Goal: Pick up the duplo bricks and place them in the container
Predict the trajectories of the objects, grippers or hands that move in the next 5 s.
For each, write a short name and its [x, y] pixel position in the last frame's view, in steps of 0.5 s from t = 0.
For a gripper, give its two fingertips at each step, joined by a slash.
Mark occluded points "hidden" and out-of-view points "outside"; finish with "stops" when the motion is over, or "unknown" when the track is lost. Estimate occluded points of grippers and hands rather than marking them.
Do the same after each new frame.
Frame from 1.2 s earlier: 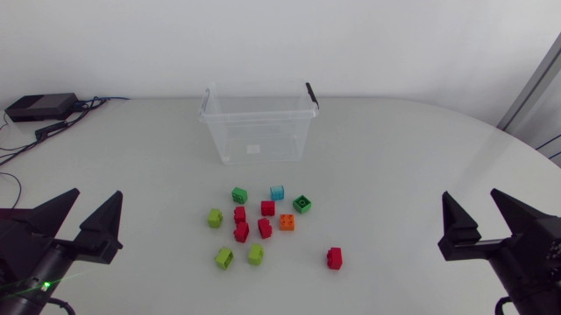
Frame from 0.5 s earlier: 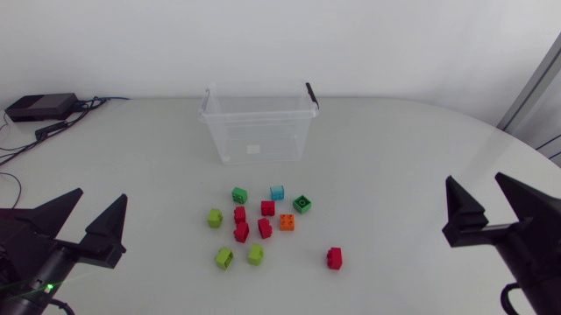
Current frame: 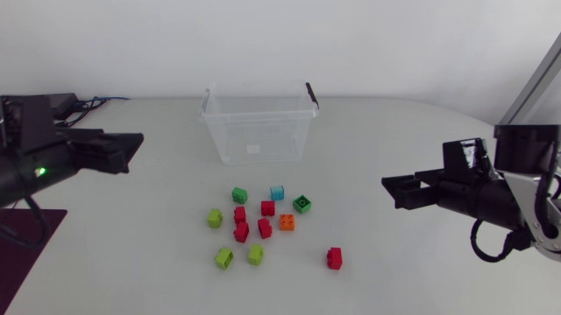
red duplo brick: [334, 258] [334, 258] [333, 259] [316, 201] [299, 123] [292, 127] [285, 131] stops
lime green duplo brick: [215, 218] [215, 218] [215, 218] [211, 219] [207, 221] [215, 154] [224, 87] [237, 132] [246, 141] stops
dark green duplo brick: [302, 204] [302, 204] [302, 204] [302, 204] [302, 204] [302, 204] [302, 204] [302, 204] hidden hidden [311, 133]
robot's left gripper: [107, 138]/[148, 143] [173, 159]/[191, 184] [196, 191]/[198, 224] [220, 206]/[216, 238] [210, 224]/[207, 235] [218, 158]/[216, 170] [226, 71]/[232, 80] [212, 87]/[232, 104] [201, 184]/[217, 211] [203, 235]/[219, 265] [213, 257]/[223, 272]
robot's right gripper: [379, 183]/[413, 178] [353, 252]/[374, 224] [333, 289]/[337, 258] [326, 246]/[328, 232] [295, 137]/[301, 127] [284, 98]/[292, 92] [282, 104]/[304, 88] [297, 178]/[320, 156] [296, 215]/[316, 196] [302, 212]/[310, 205] [318, 151]/[328, 144]

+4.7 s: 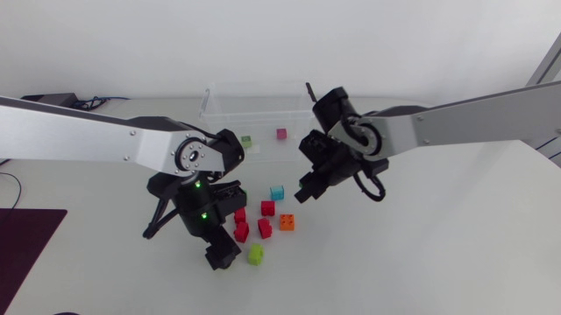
dark green duplo brick: [306, 184] [314, 100] [298, 119] [281, 139] [273, 151] [275, 151] [275, 151] [275, 151] [275, 151] [275, 151] [256, 145]
lime green duplo brick: hidden hidden hidden hidden [235, 108] [238, 156] stops
orange duplo brick: [287, 222] [287, 222] [287, 222] [287, 222] [287, 222] [287, 222] [287, 222] [291, 207] [289, 173] [286, 138] [284, 141]
green duplo brick: [239, 195] [239, 195] [239, 195] [239, 195] [239, 195] [239, 195] [239, 195] [239, 195] [236, 169] [232, 143] [233, 97]
robot's left gripper: [208, 244]/[226, 273] [204, 269]/[210, 277] [208, 189]/[213, 195] [217, 82]/[224, 86] [219, 94]/[240, 105] [198, 142]/[213, 173] [214, 192]/[229, 219] [224, 185]/[245, 204] [233, 198]/[243, 205] [226, 175]/[235, 181] [226, 92]/[237, 97]
robot's right gripper: [306, 193]/[314, 186] [310, 113]/[321, 106] [281, 106]/[290, 101] [280, 103]/[306, 88] [289, 205]/[308, 174] [289, 239]/[297, 207] [290, 237]/[293, 218] [296, 221]/[297, 210] [315, 141]/[320, 130] [292, 104]/[300, 97] [285, 111]/[305, 94]

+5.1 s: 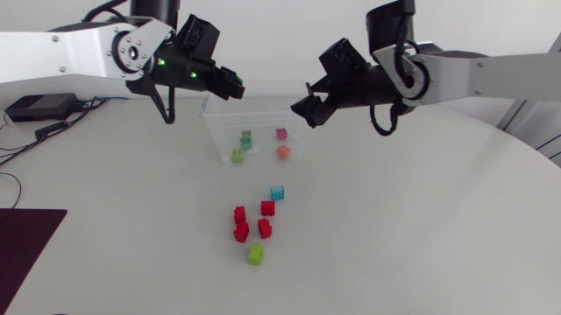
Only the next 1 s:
lime green duplo brick: [238, 156] [245, 151] [249, 150]
green duplo brick: [235, 81] [230, 155] [238, 151]
robot's left gripper: [230, 85]/[241, 90] [216, 88]/[242, 102] [207, 159]/[220, 190]
robot's right gripper: [289, 113]/[310, 94] [289, 197]/[298, 169] [283, 202]/[287, 177]

